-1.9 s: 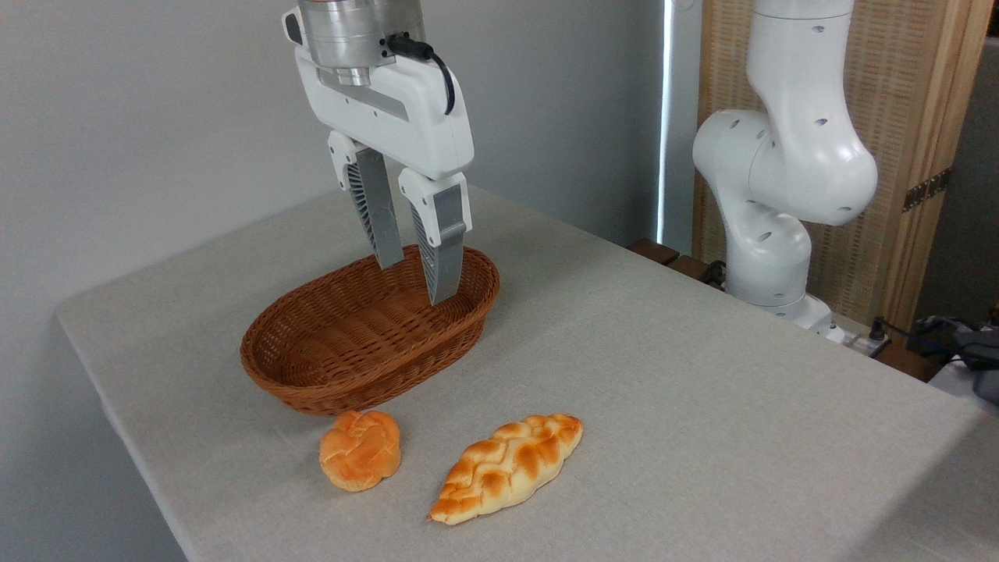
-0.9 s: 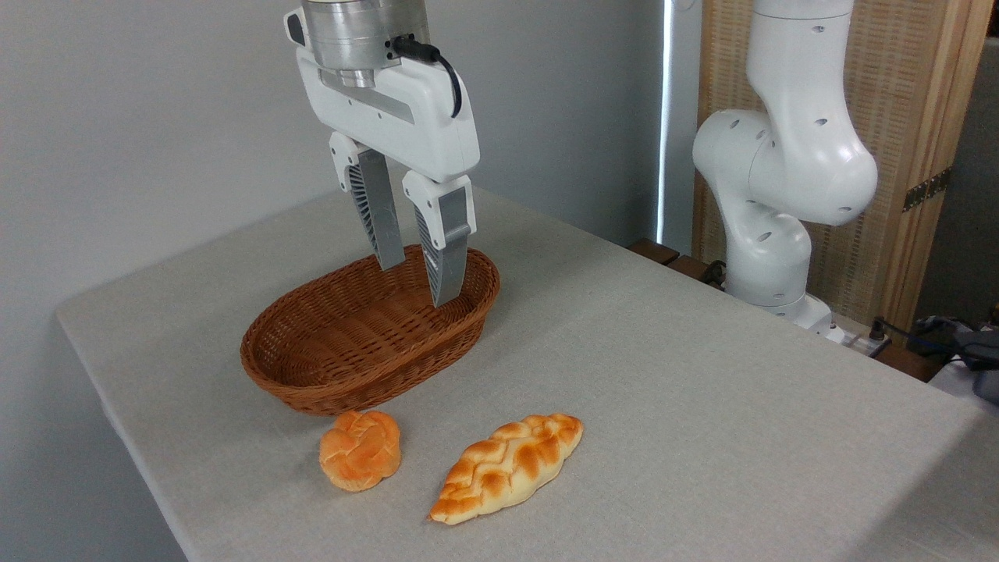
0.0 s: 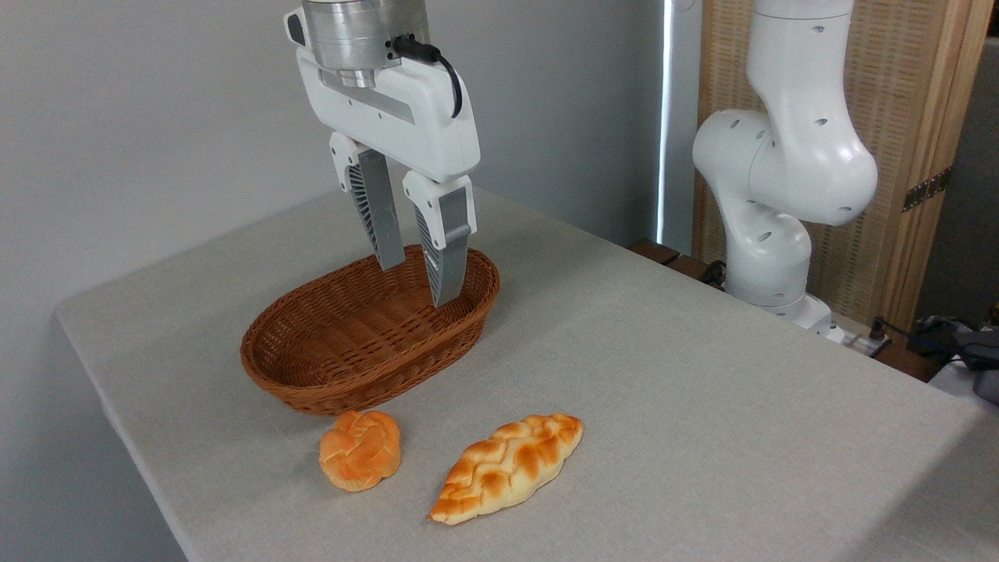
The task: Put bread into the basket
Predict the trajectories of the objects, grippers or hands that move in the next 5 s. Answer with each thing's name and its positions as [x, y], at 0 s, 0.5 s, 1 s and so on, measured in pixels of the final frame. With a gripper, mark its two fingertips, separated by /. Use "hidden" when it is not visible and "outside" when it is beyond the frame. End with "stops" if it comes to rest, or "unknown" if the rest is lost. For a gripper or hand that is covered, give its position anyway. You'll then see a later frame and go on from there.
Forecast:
robot gripper: [393, 265]/[446, 301] [393, 265]/[446, 301] [392, 265]/[445, 301] [367, 274]/[420, 312] [319, 290]/[377, 328] [276, 316]/[360, 337] [295, 391]/[385, 387] [308, 434]/[397, 426] [311, 443]/[398, 435] [320, 458]/[406, 448] [323, 463]/[409, 453]

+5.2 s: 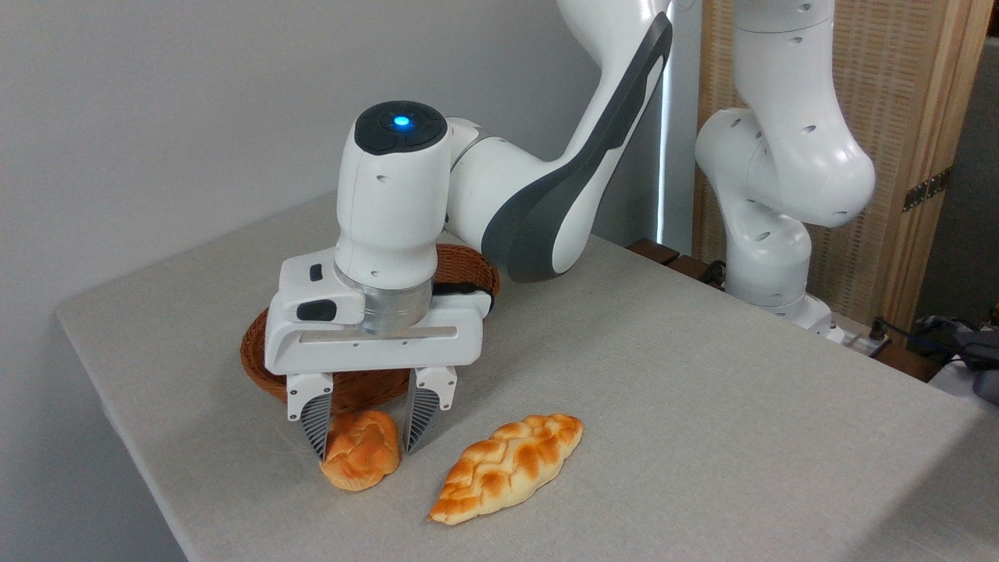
round bread roll: [361, 450] [362, 450] [364, 422] [367, 395] [357, 357] [307, 300] [293, 326] [302, 332] [315, 343] [328, 354] [328, 354]
robot gripper: [323, 462]/[409, 453] [331, 461]/[401, 453] [334, 430]/[401, 428] [338, 399]/[401, 403] [330, 357]/[388, 366] [286, 290]/[330, 308] [278, 317]/[317, 335] [284, 319]/[326, 338] [294, 305]/[343, 329] [303, 292]/[359, 320] [356, 275]/[403, 314]

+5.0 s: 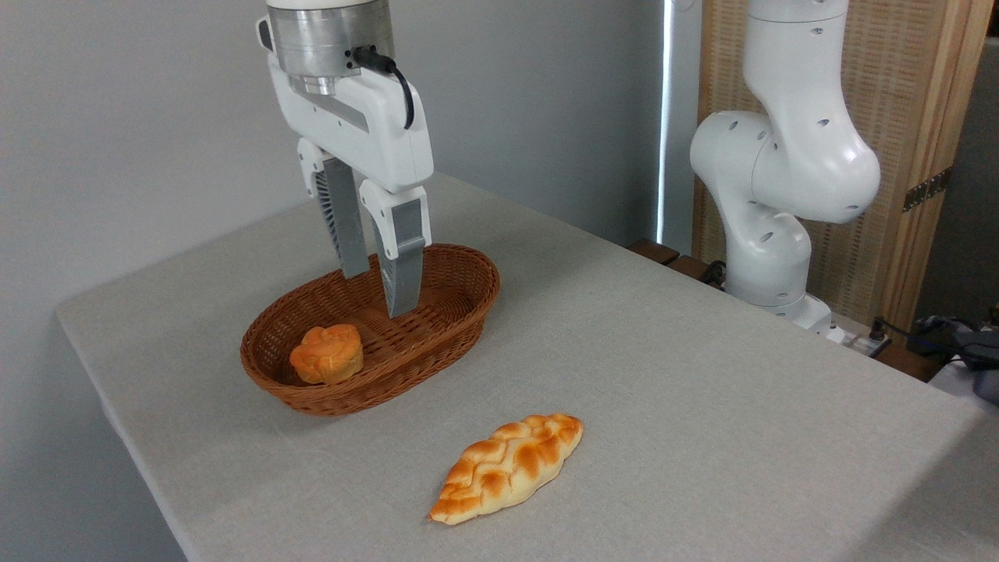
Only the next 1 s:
robot gripper: [356, 275]/[403, 314] [386, 261]/[434, 301] [387, 261]/[435, 301]

